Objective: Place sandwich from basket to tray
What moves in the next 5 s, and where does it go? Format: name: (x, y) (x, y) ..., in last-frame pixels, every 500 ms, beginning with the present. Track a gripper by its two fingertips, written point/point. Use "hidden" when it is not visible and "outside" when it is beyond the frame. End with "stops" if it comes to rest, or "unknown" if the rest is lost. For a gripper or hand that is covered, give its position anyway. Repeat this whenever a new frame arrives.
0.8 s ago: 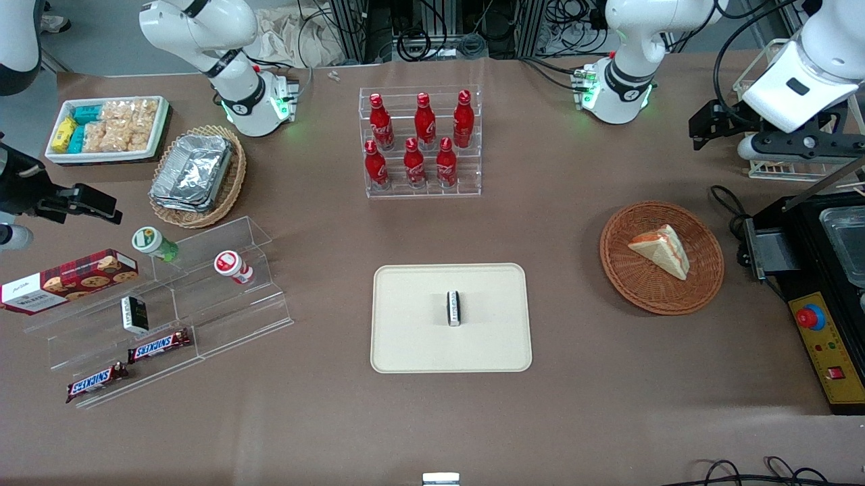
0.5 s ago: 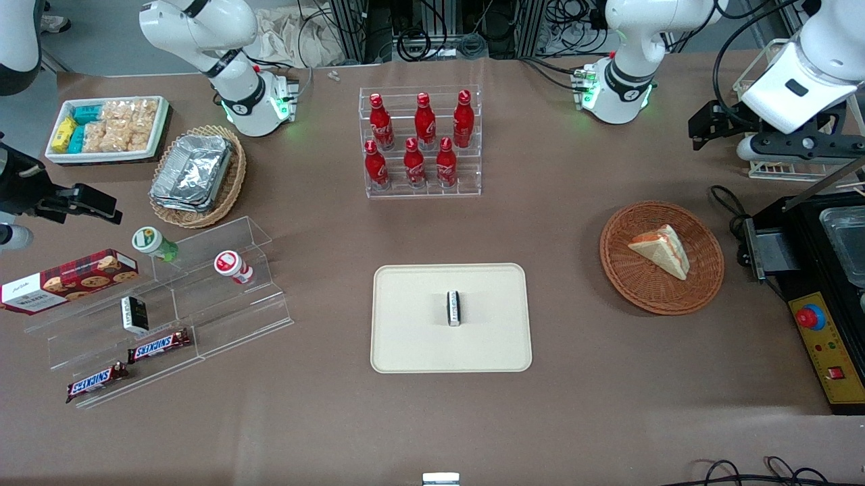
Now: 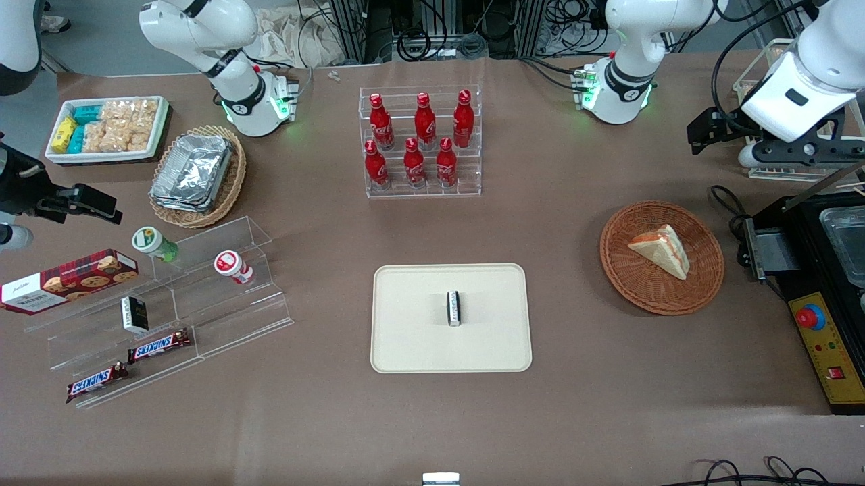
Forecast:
triangular sandwich: (662, 251) (662, 251) (662, 251) (662, 251) (662, 251) (662, 251) (662, 251) (657, 250) (642, 251) (611, 255) (546, 282)
gripper: (693, 151)/(750, 150) (686, 176)/(735, 158) (688, 208)/(724, 184) (669, 228)/(695, 202) (663, 242)/(684, 217) (659, 249)/(678, 224) (660, 248)/(676, 226) (660, 246)/(668, 235) (669, 236)/(677, 230) (608, 234)/(616, 233) (546, 257)/(553, 258)

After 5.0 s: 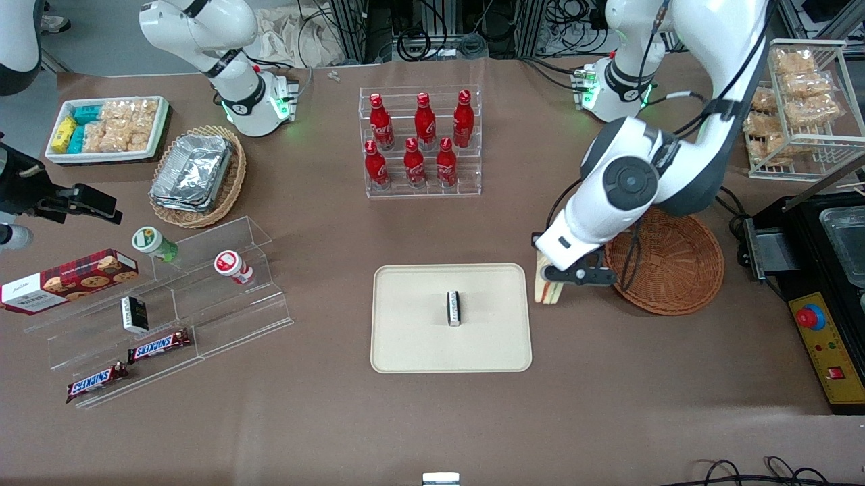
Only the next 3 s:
triangular sandwich: (549, 281) (517, 303) (513, 305) stops
gripper: (548, 254)/(555, 255) (516, 285)/(522, 285) (509, 293)/(516, 293) (497, 293)/(521, 293) (505, 269)/(549, 268) (618, 211)/(671, 211) (704, 174)/(761, 169)

